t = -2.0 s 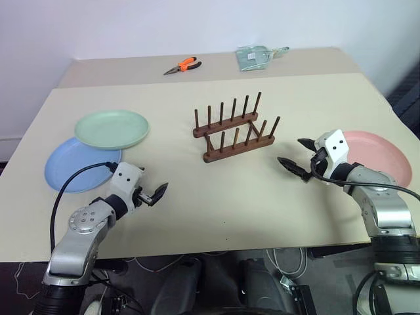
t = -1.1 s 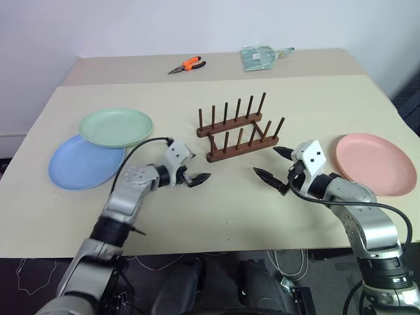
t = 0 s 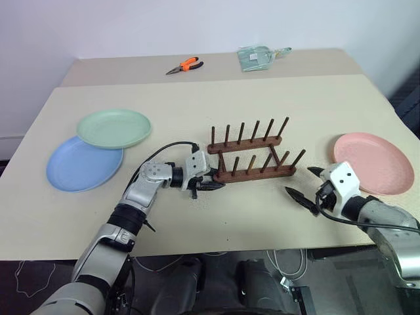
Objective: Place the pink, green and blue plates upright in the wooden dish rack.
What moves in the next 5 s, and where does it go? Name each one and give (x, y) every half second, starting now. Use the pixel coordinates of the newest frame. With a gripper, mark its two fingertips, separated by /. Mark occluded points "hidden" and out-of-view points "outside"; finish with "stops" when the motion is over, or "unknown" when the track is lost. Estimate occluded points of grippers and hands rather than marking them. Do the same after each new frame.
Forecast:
wooden dish rack: (253, 154) (249, 154) (251, 146) (246, 132) (247, 131) stops
pink plate: (373, 163) (368, 161) (368, 163) (369, 163) (371, 162) (364, 147) (306, 80) (287, 89) (289, 107) (288, 107) (292, 108)
left gripper: (219, 171)/(226, 185) (203, 185)/(206, 193) (229, 172)/(231, 175) (218, 157)/(220, 160) (219, 166)/(221, 168) (225, 172)/(226, 174) (222, 169)/(224, 171) (222, 168)/(223, 170) (222, 169)/(223, 171) (171, 131)/(192, 144) (141, 131)/(154, 140)
right gripper: (285, 187)/(306, 168) (287, 189)/(294, 181) (276, 170)/(279, 167) (282, 159)/(289, 154) (323, 170)/(342, 160) (330, 152)/(335, 147) (298, 77)/(302, 76) (284, 80)/(288, 79) (289, 81)/(293, 80) (310, 57)/(346, 40) (264, 100)/(291, 74)

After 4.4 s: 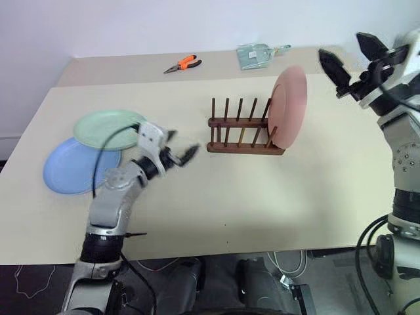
green plate: (111, 129) (119, 125) (126, 120) (171, 89) (203, 78) (223, 68) (246, 67) (253, 73) (251, 86) (251, 98) (251, 106)
left gripper: (177, 131)/(199, 145) (147, 131)/(161, 141) (117, 132)/(123, 137) (138, 95)/(141, 98) (169, 76)/(172, 80) (115, 70)/(135, 69) (141, 115)/(165, 122) (191, 153)/(209, 168) (190, 154)/(210, 170) (182, 147)/(205, 162) (140, 140)/(163, 148)
right gripper: (319, 49)/(357, 33) (273, 92)/(302, 68) (228, 135)/(247, 102) (208, 145)/(220, 107) (210, 129)/(214, 113) (219, 111)/(221, 107) (236, 95)/(240, 93) (244, 87)/(248, 86) (244, 85)/(254, 80) (245, 74)/(267, 56) (227, 82)/(257, 42)

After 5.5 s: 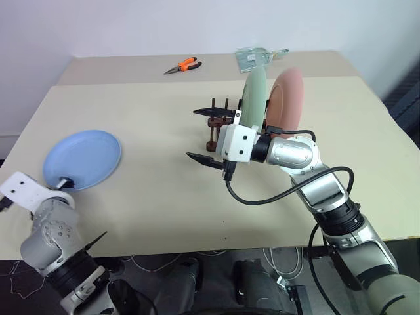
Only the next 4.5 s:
wooden dish rack: (245, 129) (245, 129) (235, 128) stops
pink plate: (284, 108) (284, 108) (273, 106) (275, 106) (273, 107) (269, 106) (268, 106) (268, 106) (268, 106) (273, 107)
green plate: (253, 106) (253, 106) (242, 105) stops
blue plate: (82, 160) (100, 152) (186, 96) (182, 86) (179, 78) (186, 52) (200, 83) (205, 103) (205, 106) (210, 106)
left gripper: (67, 179)/(71, 184) (68, 167)/(71, 171) (147, 88)/(150, 91) (128, 85)/(135, 87) (49, 94)/(79, 91) (132, 146)/(157, 154) (161, 159)/(183, 172) (162, 159)/(185, 172) (164, 159)/(186, 172) (145, 157)/(169, 169)
right gripper: (186, 153)/(193, 112) (190, 155)/(198, 116) (186, 152)/(190, 116) (183, 136)/(182, 132) (178, 133)/(177, 128) (177, 79)/(185, 76) (193, 79)/(199, 79) (188, 79)/(206, 83) (190, 72)/(214, 66) (265, 94)/(292, 74)

